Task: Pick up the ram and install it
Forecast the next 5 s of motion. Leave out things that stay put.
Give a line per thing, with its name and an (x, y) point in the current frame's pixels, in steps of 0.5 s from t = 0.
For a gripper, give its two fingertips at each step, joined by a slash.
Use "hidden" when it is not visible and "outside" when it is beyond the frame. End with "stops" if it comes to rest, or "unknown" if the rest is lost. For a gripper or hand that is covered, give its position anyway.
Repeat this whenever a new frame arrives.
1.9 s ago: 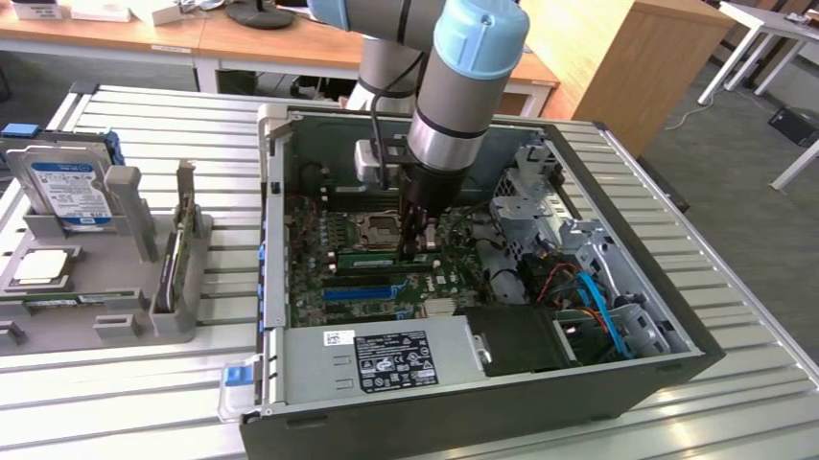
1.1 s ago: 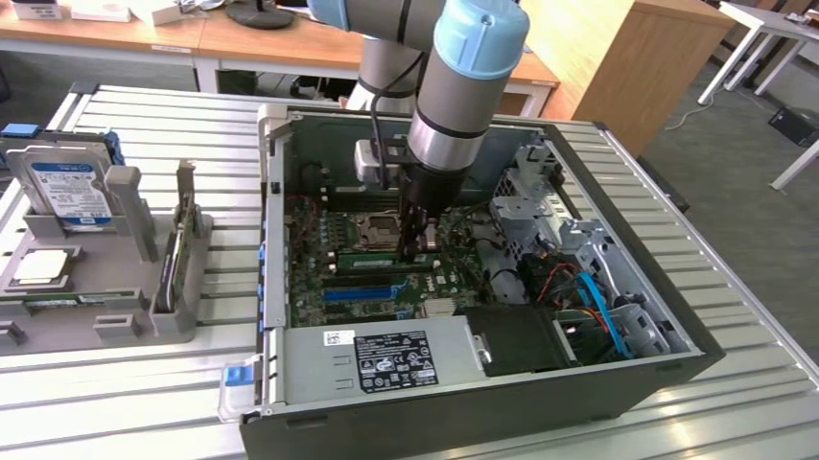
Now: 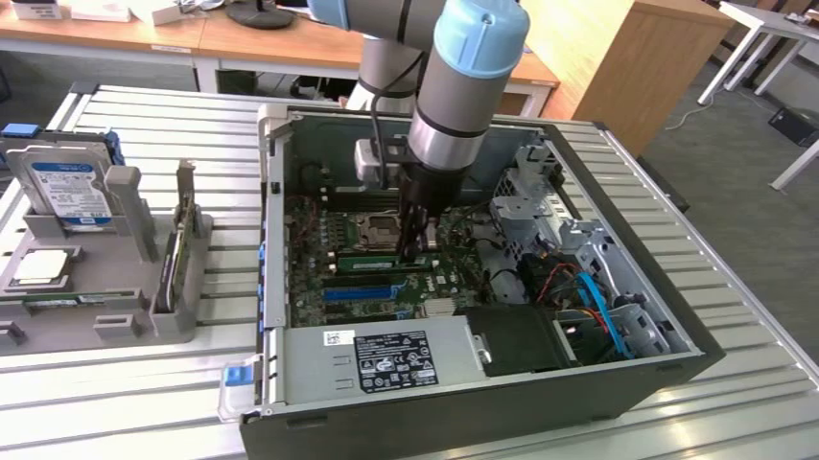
black robot gripper: (406, 262)/(406, 256) (406, 258)/(406, 252) (407, 254)/(407, 247) (409, 250)/(409, 244) (410, 248)/(410, 241) (411, 246)/(411, 240) (411, 245)/(411, 239) (412, 245)/(412, 239) (412, 245)/(412, 239) (416, 244)/(416, 237) (422, 241)/(422, 234)

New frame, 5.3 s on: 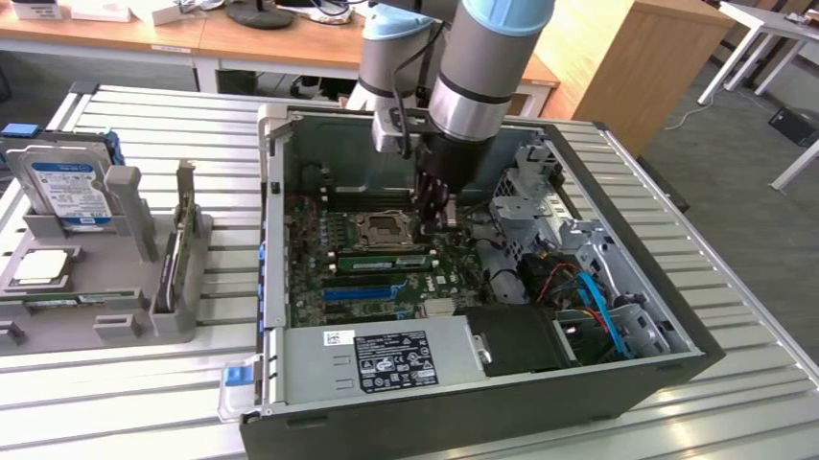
black robot gripper: (426, 239)/(426, 233) (438, 237)/(438, 230) (442, 237)/(442, 231) (444, 238)/(444, 232) (443, 240)/(443, 234) (442, 242)/(442, 236) stops

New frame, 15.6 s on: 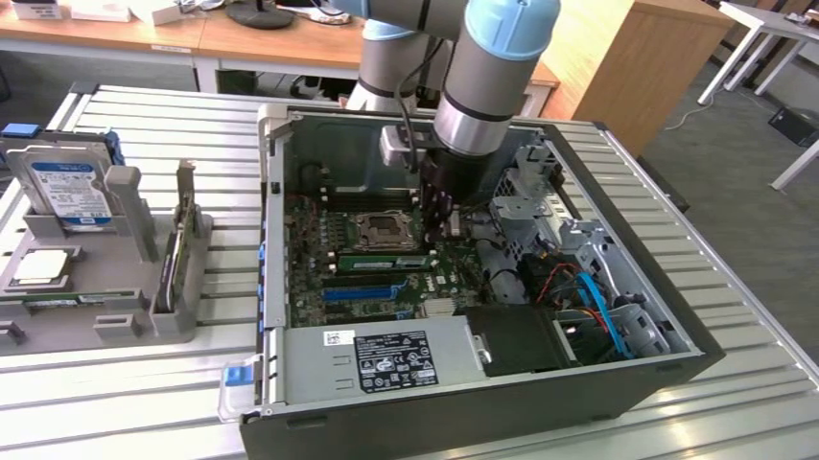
black robot gripper: (430, 247)/(430, 240) (421, 248)/(421, 241) (410, 249)/(410, 243) (399, 250)/(399, 244) (389, 250)/(389, 244) (379, 250)/(379, 244) (374, 250)/(374, 244) stops

